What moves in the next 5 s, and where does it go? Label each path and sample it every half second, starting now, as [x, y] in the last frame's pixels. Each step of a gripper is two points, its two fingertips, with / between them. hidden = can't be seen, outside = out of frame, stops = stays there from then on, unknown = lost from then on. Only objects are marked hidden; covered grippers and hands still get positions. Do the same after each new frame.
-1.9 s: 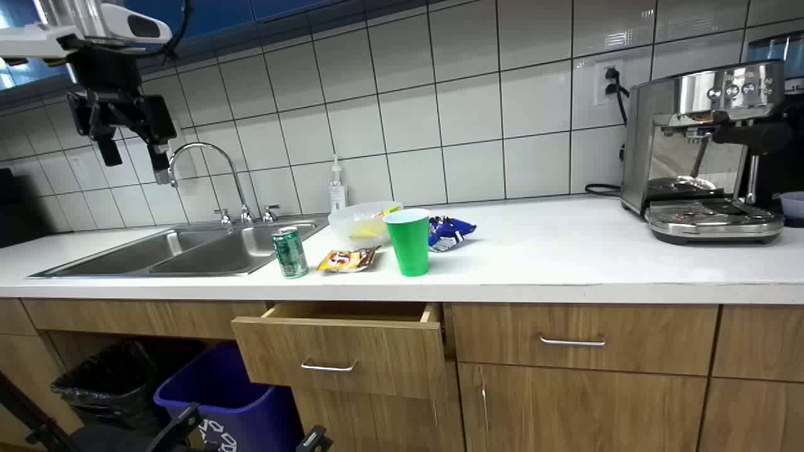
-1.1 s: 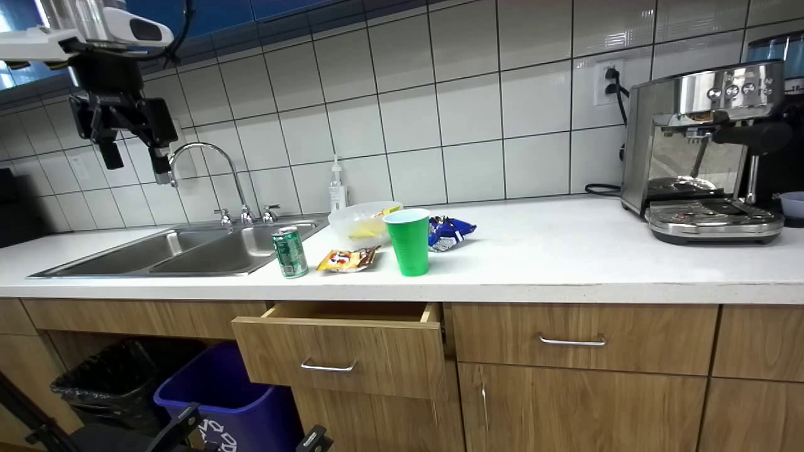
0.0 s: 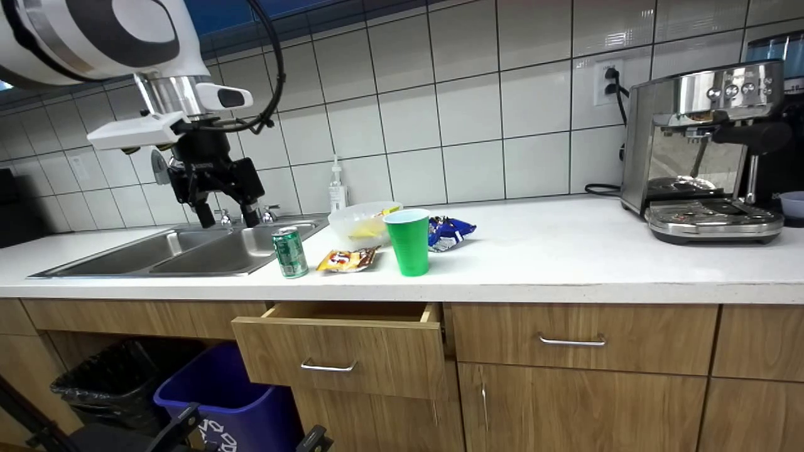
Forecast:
gripper: [255, 224]/[212, 226] [299, 254]/[257, 256] [317, 273]/[276, 276] [317, 272]/[276, 275] [318, 281]/[276, 285] [328, 298]/[285, 301] [339, 304]/[298, 307] [345, 307]/[304, 310] [352, 309]/[311, 312] [358, 315]/[317, 318] [360, 319]/[320, 322]

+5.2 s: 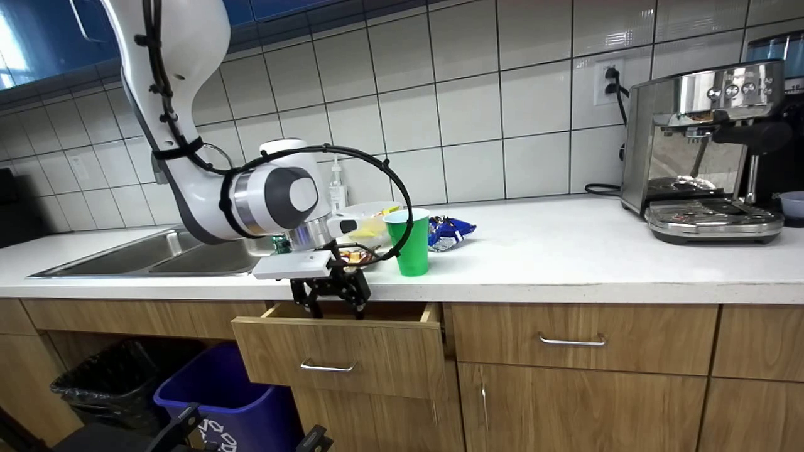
wooden drawer: [342, 349] [341, 351] [337, 356] [330, 365] [324, 372] stops
gripper: [359, 320]/[320, 322] [357, 323]/[318, 325] [352, 330]/[312, 331] [342, 343]/[300, 342] [326, 353]/[283, 351] [326, 334]/[285, 331] [328, 300]/[288, 297] [336, 273]/[302, 266] [351, 257]/[321, 248] [363, 257]/[335, 246] [356, 261]/[331, 248]

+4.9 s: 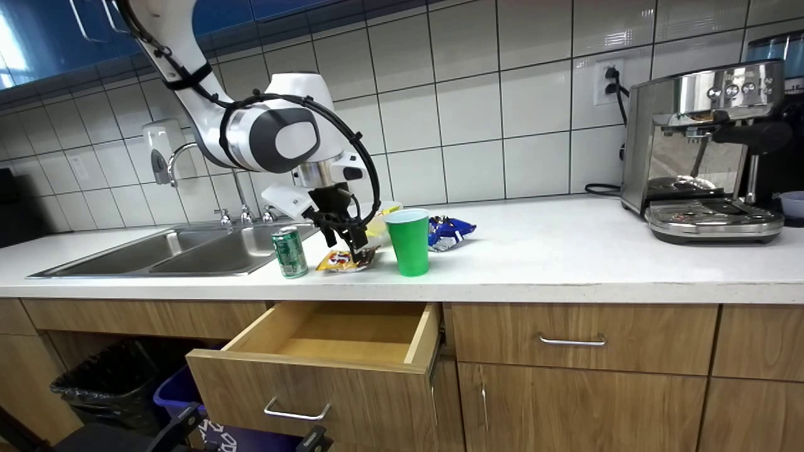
gripper: [358, 260]/[333, 247] [357, 262]/[331, 249] [355, 261]/[329, 248] [356, 261]/[334, 246] [357, 265]/[339, 248] [362, 270]/[346, 252] [357, 270]/[341, 253] [357, 266]/[341, 249] [357, 263]/[341, 248] [353, 262]/[347, 255] [351, 258]/[351, 258]

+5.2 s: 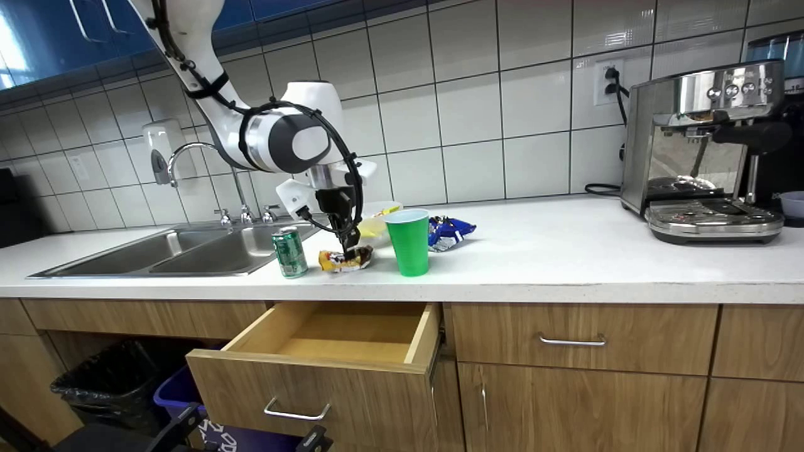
orange and brown snack bag: [345, 260] [344, 256] [335, 260] [323, 269] [304, 286] [294, 305] [289, 323] [290, 325] [301, 335] [315, 349] [315, 349]
gripper: [351, 258]/[351, 258] [348, 251]/[348, 251] [338, 255]/[338, 255] [326, 264]/[325, 264] [308, 280]/[308, 280] [297, 298]/[297, 298] [290, 315]/[290, 315] [291, 321]/[291, 320] [293, 317]/[292, 317] [299, 322]/[293, 314] [303, 320]/[287, 301]

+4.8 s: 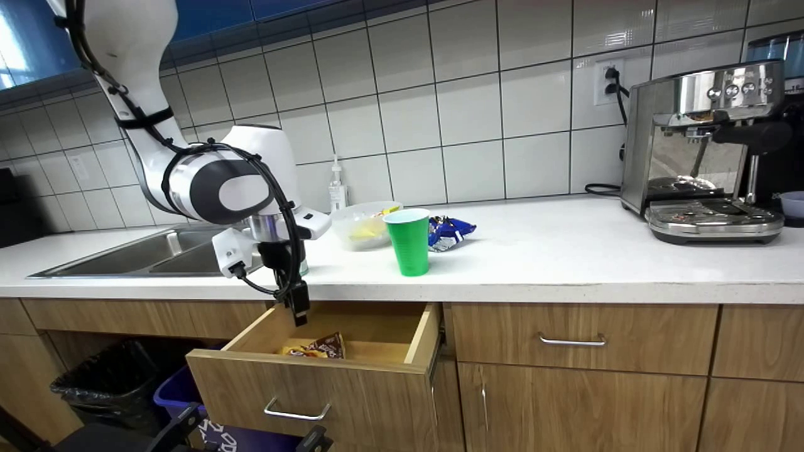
gripper: [302, 323]/[290, 308] [302, 313]/[285, 293] [315, 290]/[298, 270] [336, 263]/[320, 244] [355, 233]/[338, 214] [360, 208]/[343, 189] [368, 181]/[350, 164] [371, 179]/[353, 164] [372, 181]/[354, 166] [379, 190]/[364, 174] [374, 195]/[361, 180]

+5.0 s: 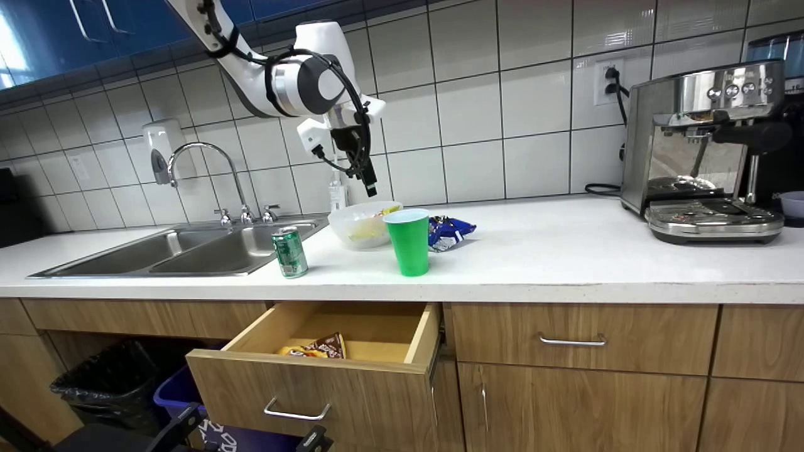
yellow snack bag: [373, 225] [373, 225] [373, 225] [373, 225] [373, 225] [375, 224] [376, 223] [375, 220] [372, 207] [369, 190] [368, 185]
gripper: [374, 195]/[361, 180] [379, 199]/[369, 184] [381, 208]/[373, 194] [383, 216]/[377, 203] [385, 220]/[380, 207] [387, 221]/[383, 212] [386, 218]/[386, 217] [385, 216]/[385, 216] [379, 198]/[379, 198] [376, 181]/[376, 181] [376, 174]/[376, 174]

